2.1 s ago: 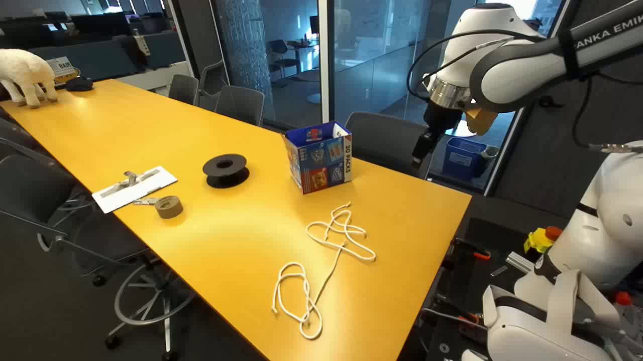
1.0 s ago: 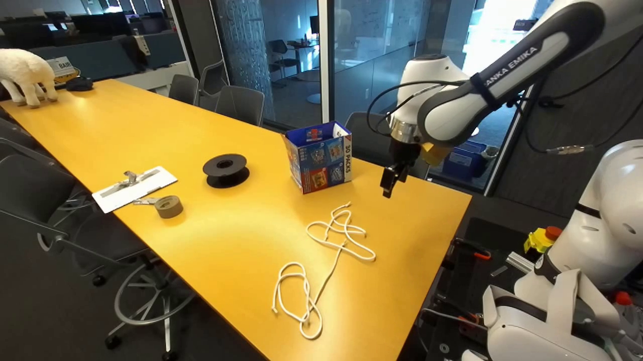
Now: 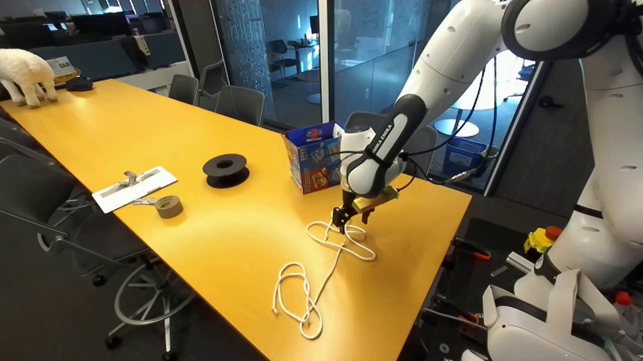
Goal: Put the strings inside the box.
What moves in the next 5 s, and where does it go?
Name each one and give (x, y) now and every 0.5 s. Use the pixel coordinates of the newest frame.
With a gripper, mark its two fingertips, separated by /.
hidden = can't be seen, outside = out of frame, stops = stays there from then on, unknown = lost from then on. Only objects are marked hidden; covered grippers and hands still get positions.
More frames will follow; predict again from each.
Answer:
white string: (341, 234) (341, 234) (341, 234) (341, 234) (341, 234) (341, 234) (341, 234) (341, 235) (341, 236) (339, 231) (330, 205)
gripper: (364, 223)/(344, 233) (360, 227)/(341, 238) (359, 223)/(341, 234) (359, 221)/(341, 232) (359, 222)/(342, 233) (359, 222)/(342, 234) (357, 225)/(342, 237) (356, 226)/(343, 236) (349, 230)/(345, 233) (346, 223)/(344, 224) (331, 179)/(329, 180)

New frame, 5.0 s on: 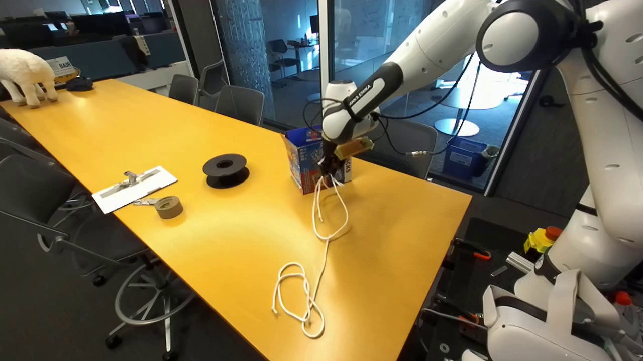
white string: (330, 205) (316, 147) (308, 104) (313, 101) (322, 112) (320, 124) (314, 135) hidden hidden hidden hidden
gripper: (331, 179)/(329, 180) (317, 121)/(314, 121) (306, 66)/(302, 65) (319, 62)/(316, 60) (323, 86)/(320, 85) (318, 104)/(315, 103) (314, 117)/(311, 116) (317, 124)/(302, 121) (307, 141)/(284, 140) (319, 164)/(296, 170) (336, 196)/(314, 207)

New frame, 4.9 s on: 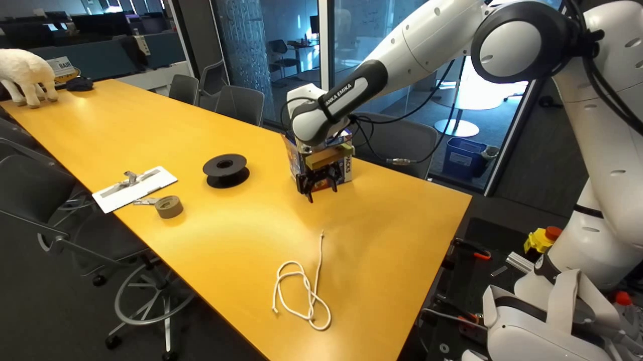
white string: (303, 291) (303, 291) (303, 291) (303, 291) (303, 291) (303, 291) (303, 291) (304, 291) (307, 282) (303, 244) (297, 181)
gripper: (335, 191)/(313, 201) (335, 226)/(312, 237) (334, 251)/(310, 263) (332, 274)/(306, 288) (328, 281)/(302, 295) (329, 285)/(304, 299) (330, 285)/(305, 299) (321, 288)/(310, 295) (317, 284)/(315, 285) (309, 235)/(307, 236) (298, 165)/(297, 165)

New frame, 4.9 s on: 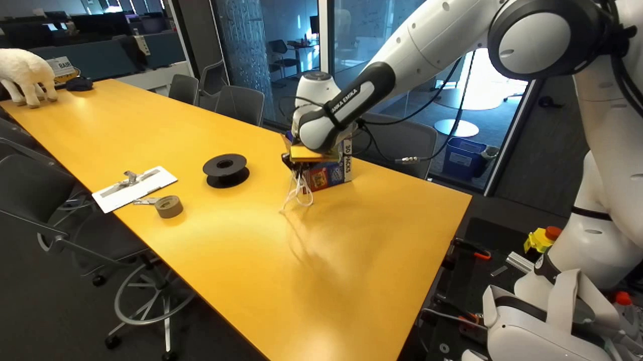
white string: (297, 191) (293, 121) (302, 89) (315, 97) (317, 111) (317, 125) hidden hidden hidden hidden hidden
gripper: (299, 175)/(298, 175) (295, 102)/(293, 101) (305, 64)/(303, 63) (322, 78)/(321, 77) (323, 95)/(322, 94) (320, 111)/(318, 111) (326, 116)/(318, 113) (342, 108)/(319, 108) (364, 109)/(339, 115) (393, 115)/(368, 125) (421, 122)/(399, 134)

